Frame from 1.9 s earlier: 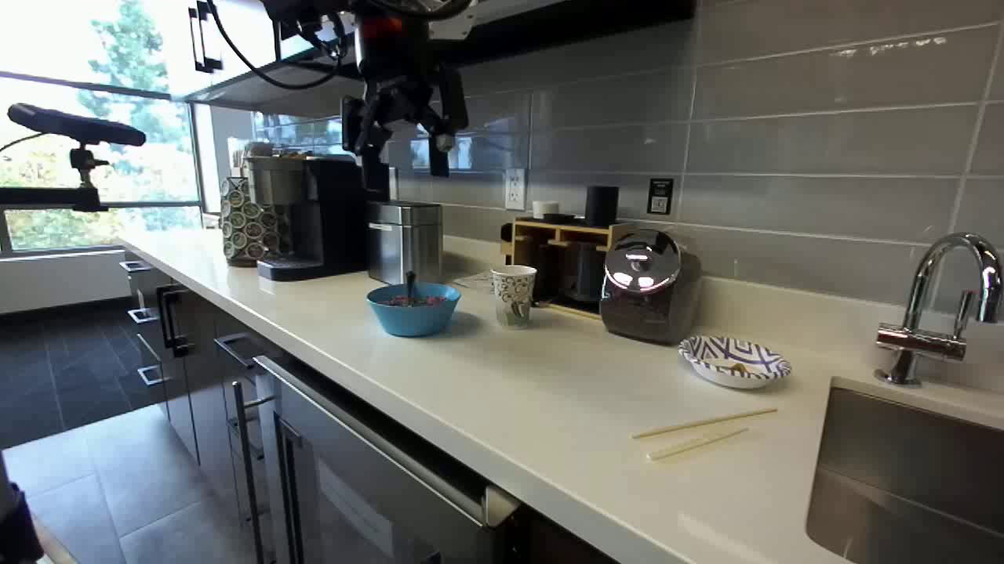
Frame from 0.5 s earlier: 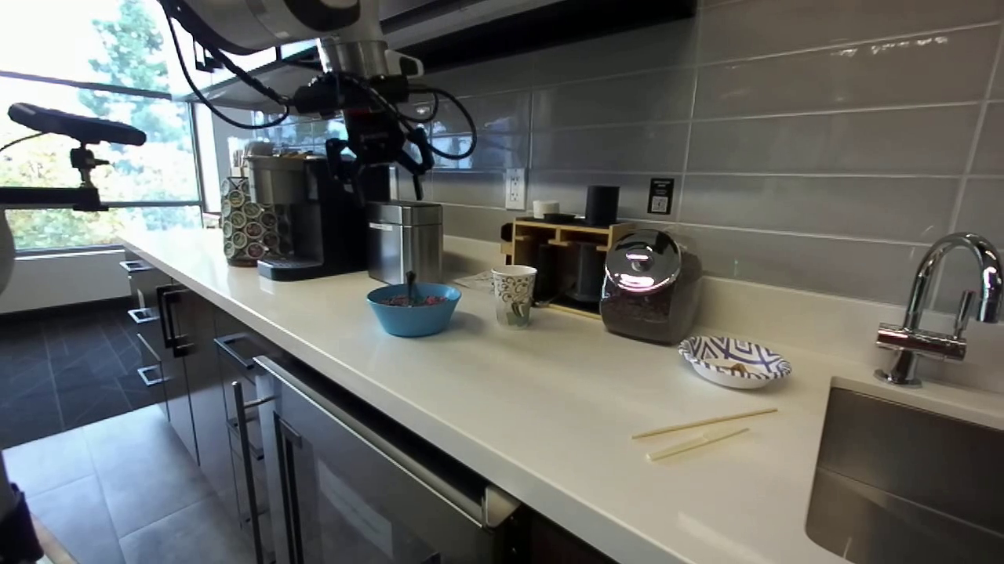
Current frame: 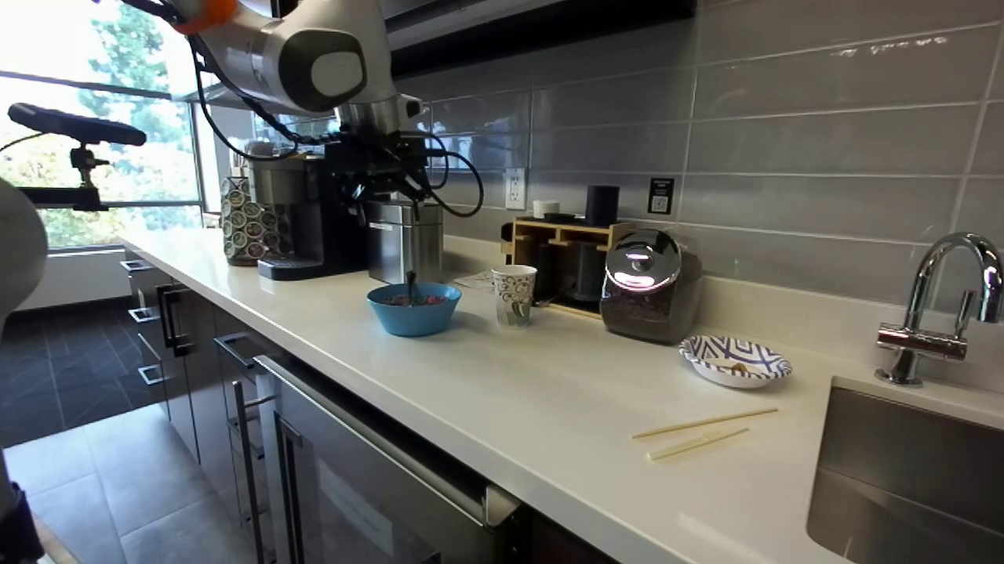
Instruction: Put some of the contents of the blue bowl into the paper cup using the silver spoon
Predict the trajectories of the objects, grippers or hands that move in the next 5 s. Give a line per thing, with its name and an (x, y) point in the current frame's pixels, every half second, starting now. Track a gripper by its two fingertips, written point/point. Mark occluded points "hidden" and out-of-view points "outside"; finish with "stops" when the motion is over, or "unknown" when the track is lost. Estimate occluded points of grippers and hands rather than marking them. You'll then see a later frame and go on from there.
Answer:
gripper: (415, 218)/(366, 224) (414, 223)/(365, 229) (415, 230)/(367, 235) (413, 247)/(365, 248) (417, 263)/(370, 265) (423, 276)/(378, 278) (424, 287)/(388, 290) (420, 295)/(396, 296) (416, 294)/(400, 295) (406, 293)/(402, 293) (407, 286)/(403, 286)

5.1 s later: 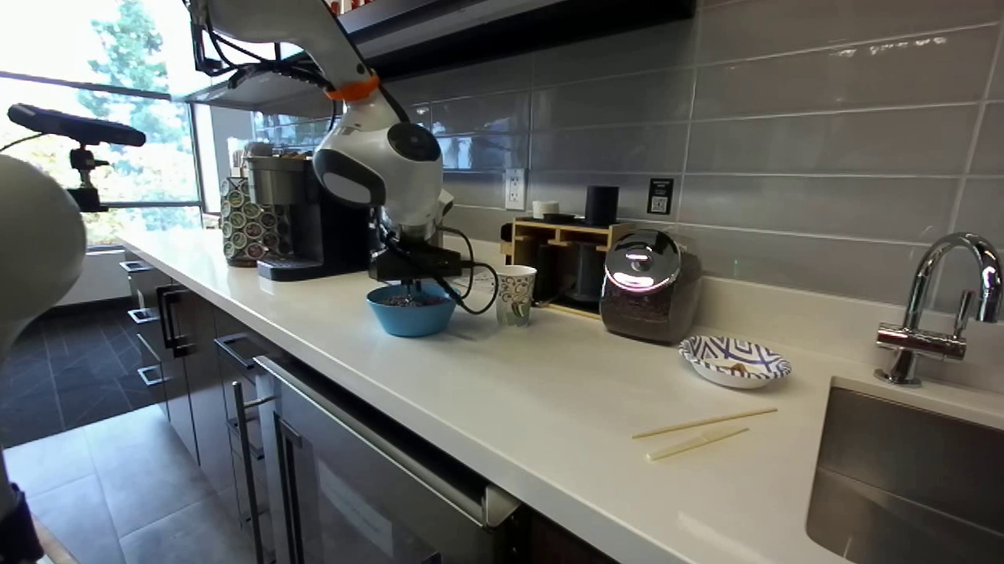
silver spoon: (409, 291) (405, 289) (395, 289) (406, 279) (428, 256) (444, 241) (446, 241) (456, 240) (477, 235) (489, 235) (496, 240)
gripper: (408, 280)/(404, 280) (407, 269)/(404, 269) (391, 277)/(387, 278) (398, 271)/(395, 272) (422, 246)/(419, 247) (434, 234)/(431, 235) (434, 234)/(430, 235) (444, 234)/(441, 235) (463, 227)/(460, 228) (477, 224)/(474, 225) (481, 229)/(479, 230)

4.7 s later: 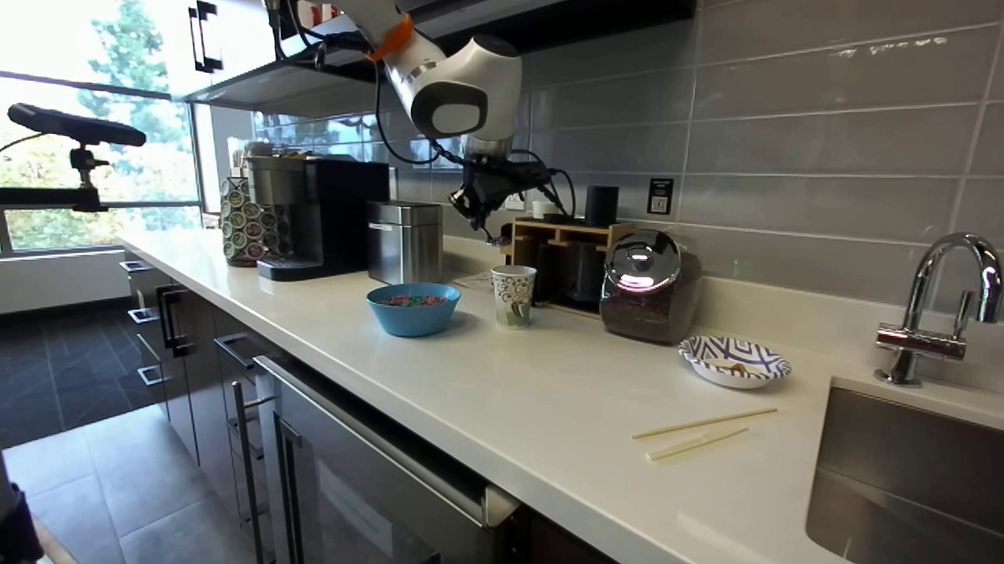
silver spoon: (493, 237) (498, 244) (504, 241) (507, 238) (508, 237) (509, 236) (511, 235) (512, 234) (514, 233) (508, 231) (480, 229)
gripper: (479, 226)/(476, 227) (486, 232)/(483, 232) (493, 227)/(490, 228) (498, 218)/(495, 219) (505, 213)/(502, 213) (505, 210)/(502, 211) (506, 205)/(503, 206) (503, 200)/(500, 201) (500, 196)/(497, 196) (496, 194)/(493, 195) (473, 202)/(470, 203)

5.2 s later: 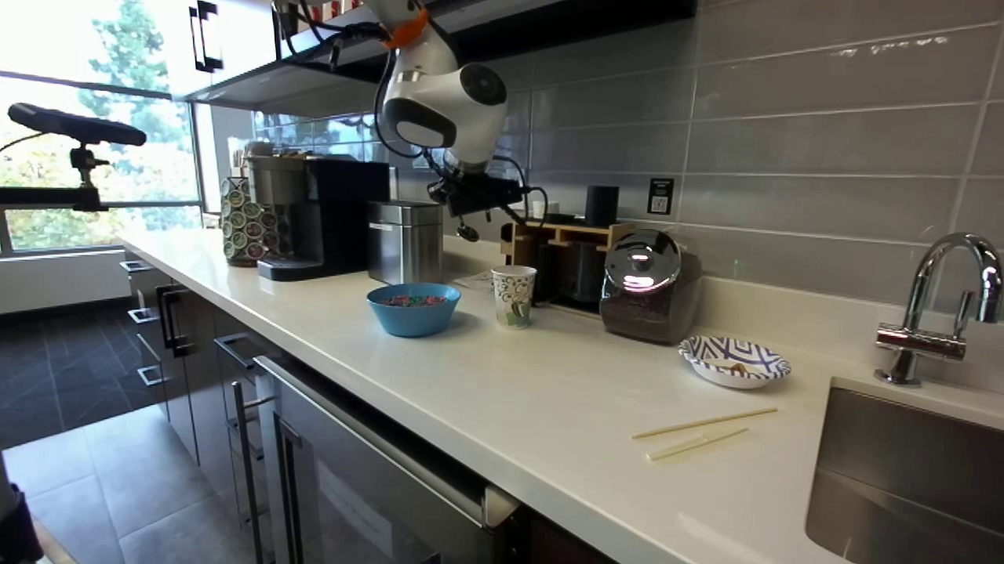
silver spoon: (466, 229) (434, 241) (419, 263) (416, 281) (417, 290) stops
gripper: (456, 207)/(453, 208) (419, 215)/(416, 215) (416, 245)/(413, 245) (416, 265)/(413, 265) (420, 278)/(416, 278) (421, 279)/(418, 279) (428, 278)/(411, 277) (433, 269)/(410, 268) (425, 251)/(380, 245) (417, 229)/(369, 216) (430, 223)/(382, 216)

